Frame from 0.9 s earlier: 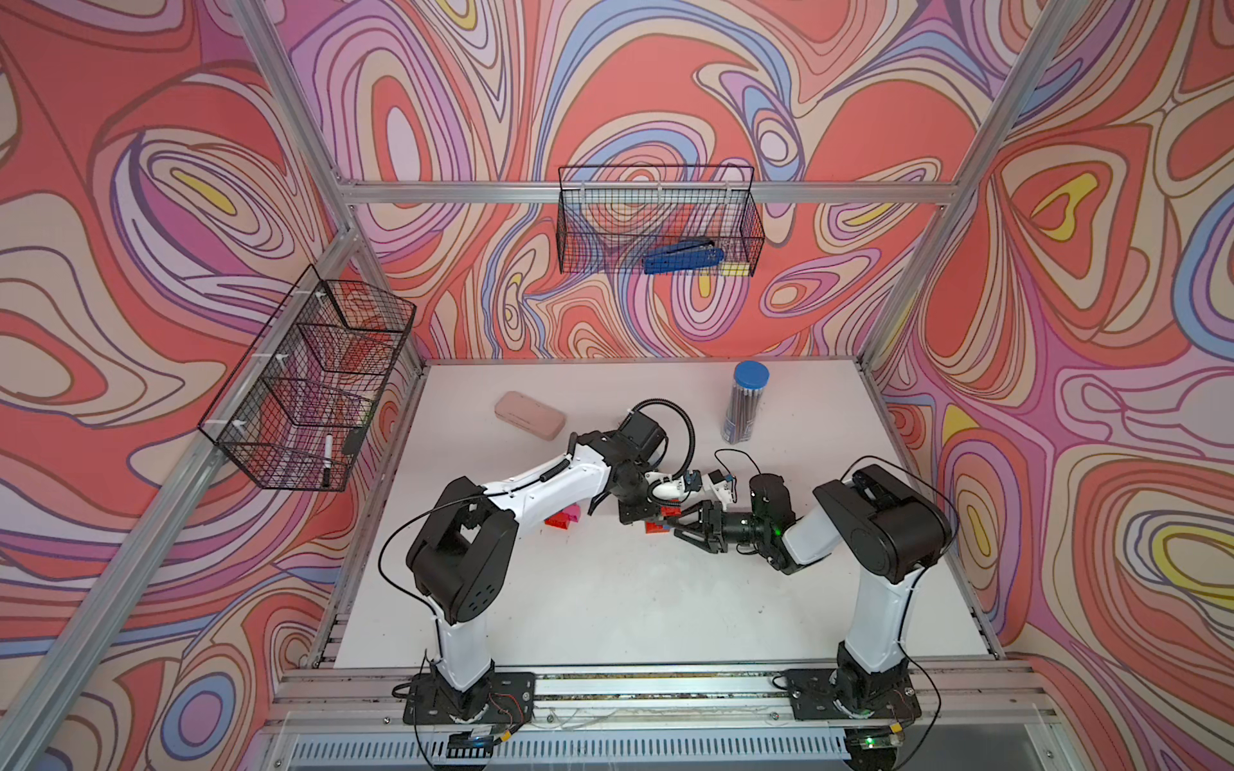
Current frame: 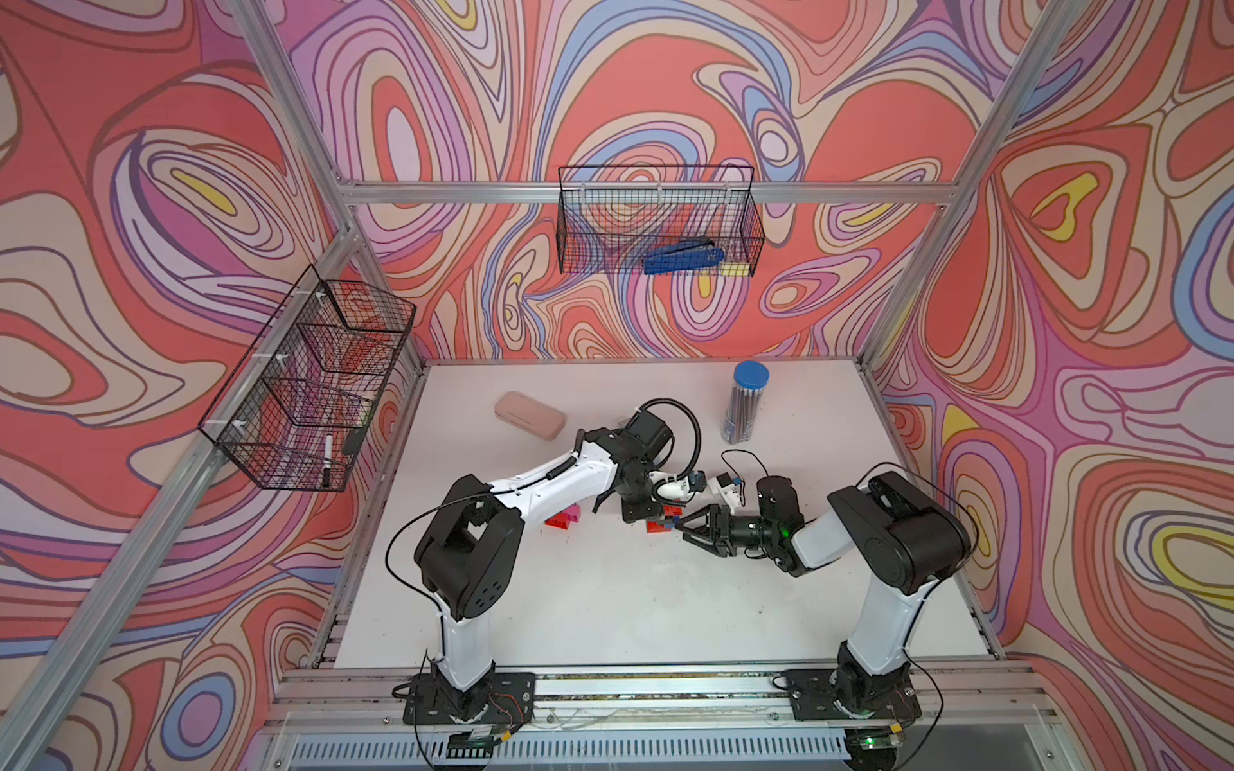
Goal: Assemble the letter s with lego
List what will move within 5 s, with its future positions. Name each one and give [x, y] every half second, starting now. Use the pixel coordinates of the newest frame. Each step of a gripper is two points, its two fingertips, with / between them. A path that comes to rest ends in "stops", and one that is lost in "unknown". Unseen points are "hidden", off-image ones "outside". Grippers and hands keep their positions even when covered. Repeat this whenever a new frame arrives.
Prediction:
red, green, black and blue lego assembly: [661, 515] [661, 515] [661, 515] [661, 515] [661, 515] [660, 515] [658, 516] [656, 520] [650, 522] [644, 523] [638, 524]
robot's left gripper: [655, 502]/[657, 519] [652, 497]/[655, 526] [644, 478]/[653, 515] [624, 486]/[634, 524] [621, 489]/[631, 527] [619, 494]/[629, 532] [618, 496]/[628, 533] [618, 496]/[628, 534] [618, 496]/[628, 533] [613, 494]/[625, 530] [599, 479]/[615, 514]
robot's right gripper: [677, 526]/[685, 538] [683, 528]/[695, 536] [679, 529]/[694, 523] [670, 524]/[683, 508] [663, 530]/[674, 511] [660, 525]/[672, 502] [654, 533]/[662, 511] [657, 537]/[665, 519] [657, 534]/[664, 521] [658, 533]/[663, 523] [642, 539]/[647, 534]

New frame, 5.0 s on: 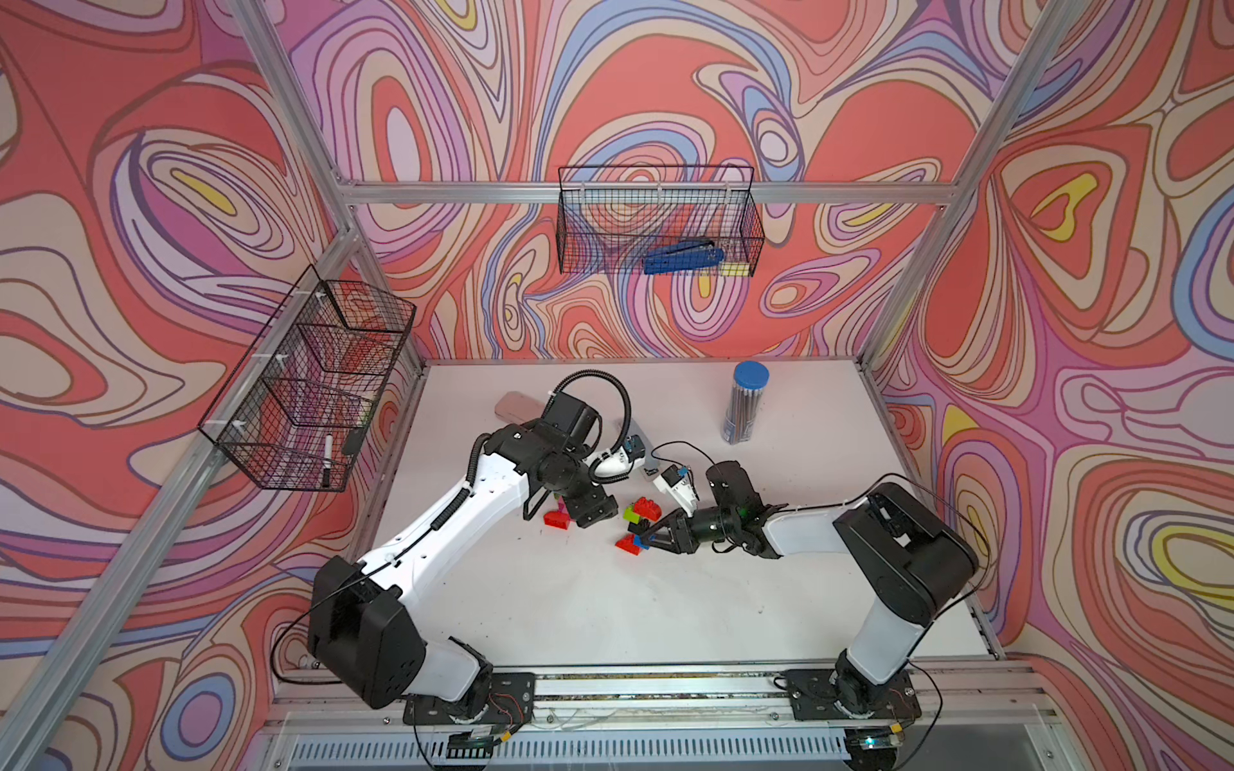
robot's left gripper: [599, 479]/[615, 514] [593, 481]/[611, 515] [592, 480]/[610, 514] [593, 481]/[611, 515] [593, 482]/[611, 516] [592, 482]/[611, 516] [564, 469]/[594, 498] [486, 481]/[536, 481] [466, 475]/[516, 472] [470, 465]/[519, 465] [475, 464]/[524, 465]
robot's right gripper: [642, 539]/[647, 534] [626, 539]/[631, 540] [624, 529]/[628, 533] [625, 525]/[629, 529] [625, 520]/[630, 526] [630, 514]/[642, 524] [648, 505]/[677, 514] [735, 450]/[778, 448] [762, 459]/[807, 454] [768, 447]/[812, 443] [766, 450]/[810, 446]

